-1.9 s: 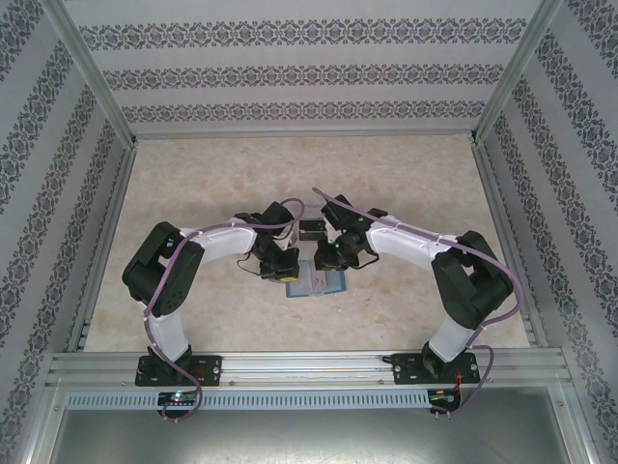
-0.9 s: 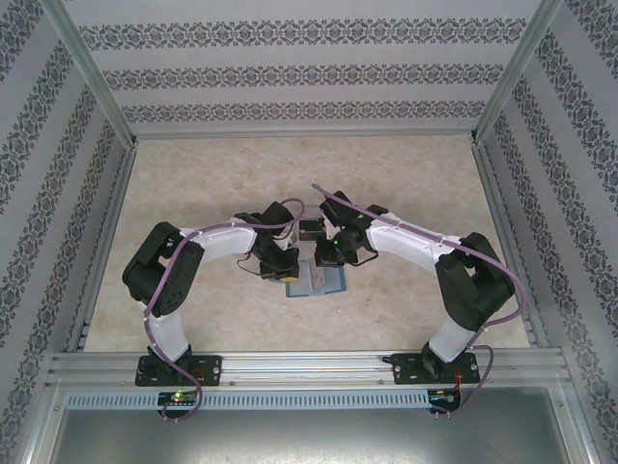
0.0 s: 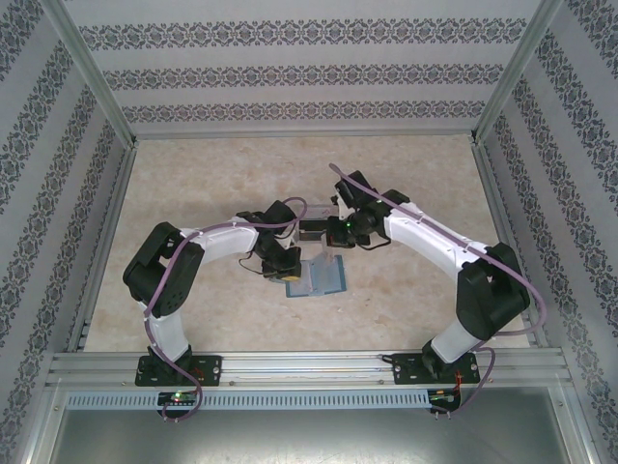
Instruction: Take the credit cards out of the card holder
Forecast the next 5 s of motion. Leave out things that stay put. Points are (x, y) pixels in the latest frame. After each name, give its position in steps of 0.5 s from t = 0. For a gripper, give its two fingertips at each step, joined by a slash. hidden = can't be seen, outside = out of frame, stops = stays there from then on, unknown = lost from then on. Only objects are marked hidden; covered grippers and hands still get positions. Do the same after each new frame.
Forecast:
pale pink floral card: (327, 248) (323, 235) (320, 222) (316, 209) (317, 210) (315, 212) stops
robot's left gripper: (297, 278)/(298, 278) (301, 278)/(302, 278) (299, 277)/(299, 277) (290, 277)/(291, 277) (290, 279)/(291, 279) (292, 281)/(293, 281) (293, 281)/(293, 281) (295, 280)/(295, 280) (306, 274)/(307, 274) (313, 276)/(314, 276) (318, 276)/(319, 276)
robot's right gripper: (331, 242)/(331, 243) (333, 227)/(333, 227) (328, 214)/(328, 214) (324, 202)/(324, 202) (316, 201)/(316, 200) (314, 209)/(314, 208) (313, 209)/(314, 204) (327, 188)/(331, 183) (339, 188)/(343, 186) (336, 215)/(338, 215) (333, 245)/(334, 245)

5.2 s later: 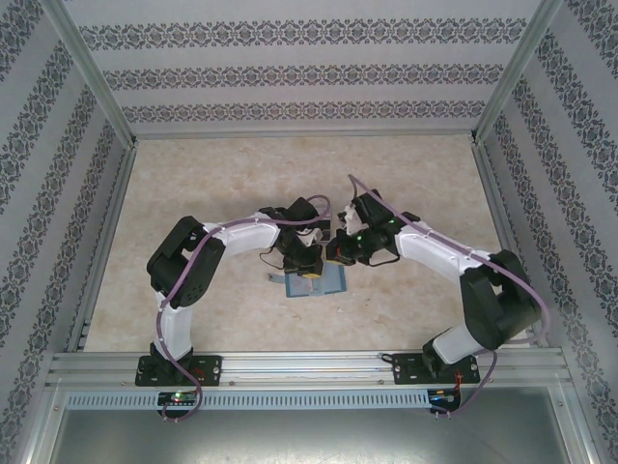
robot's left gripper: (319, 276)/(319, 276) (318, 276)/(318, 276) (300, 276)/(300, 276) (295, 278)/(296, 278) (298, 281)/(299, 281) (303, 281)/(304, 281) (304, 281)/(305, 281) (299, 281)/(299, 281) (296, 278)/(296, 278) (294, 277)/(294, 277) (301, 276)/(301, 276)
robot's right gripper: (326, 258)/(326, 259) (326, 277)/(326, 277) (328, 278)/(328, 278) (328, 279)/(329, 279) (328, 279)/(329, 279) (317, 276)/(322, 277) stops

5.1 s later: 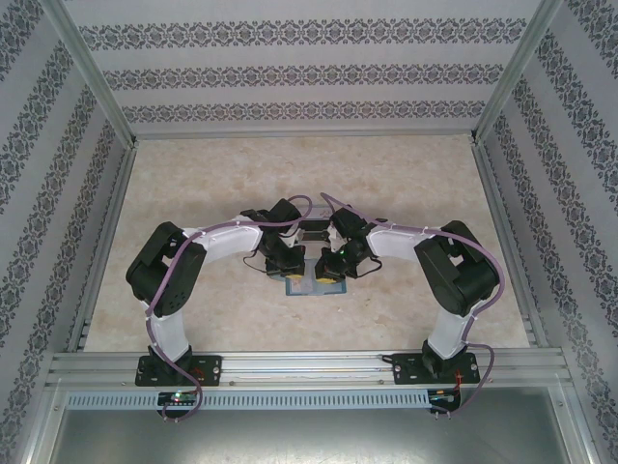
robot's left gripper: (301, 275)/(301, 275) (294, 275)/(294, 275) (299, 277)/(300, 276) (301, 276)/(302, 276) (307, 273)/(307, 273) (318, 271)/(319, 271) (326, 277)/(326, 277) (325, 276)/(326, 276) (313, 268)/(314, 268) (301, 273)/(301, 273) (298, 279)/(298, 279)
robot's right gripper: (317, 279)/(320, 280) (318, 280)/(319, 280) (319, 280)/(319, 280) (319, 280)/(319, 280) (318, 277)/(323, 278) (340, 256)/(346, 258) (344, 263)/(348, 264) (332, 275)/(334, 275) (327, 278)/(329, 278) (311, 274)/(314, 275) (306, 275)/(311, 277)

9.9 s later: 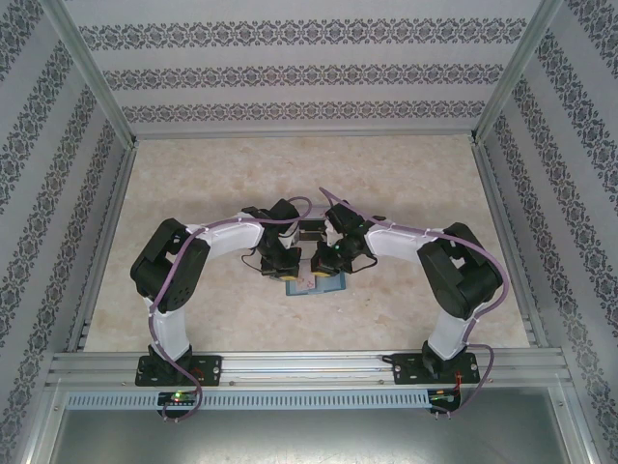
pale pink floral card: (305, 274) (320, 274) (322, 274) (323, 274) (323, 274) (323, 271) (322, 255) (316, 229) (314, 215) stops
robot's right gripper: (313, 272)/(314, 272) (327, 270)/(328, 270) (330, 271)/(330, 271) (329, 271)/(330, 271) (322, 272)/(324, 273) (322, 269)/(323, 269) (323, 250)/(323, 250) (319, 229)/(319, 228) (325, 212)/(325, 212) (322, 205)/(322, 204) (319, 210)/(319, 210)

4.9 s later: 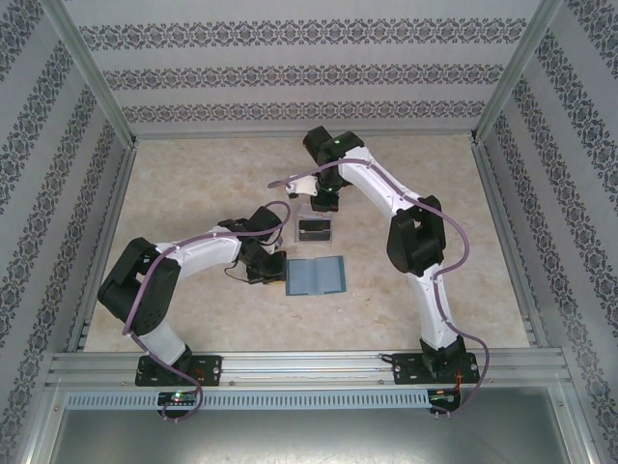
robot's left gripper: (283, 281)/(283, 281) (281, 278)/(281, 278) (279, 278)/(279, 278) (278, 278)/(278, 278) (274, 270)/(276, 270) (229, 251)/(260, 247) (181, 231)/(216, 229) (176, 224)/(211, 225) (184, 219)/(217, 220) stops
robot's right gripper: (319, 209)/(319, 208) (317, 214)/(317, 213) (317, 213)/(317, 212) (319, 213)/(319, 209) (329, 203)/(332, 192) (362, 224)/(384, 199) (393, 220)/(426, 215) (395, 218)/(427, 216) (396, 211)/(428, 210) stops

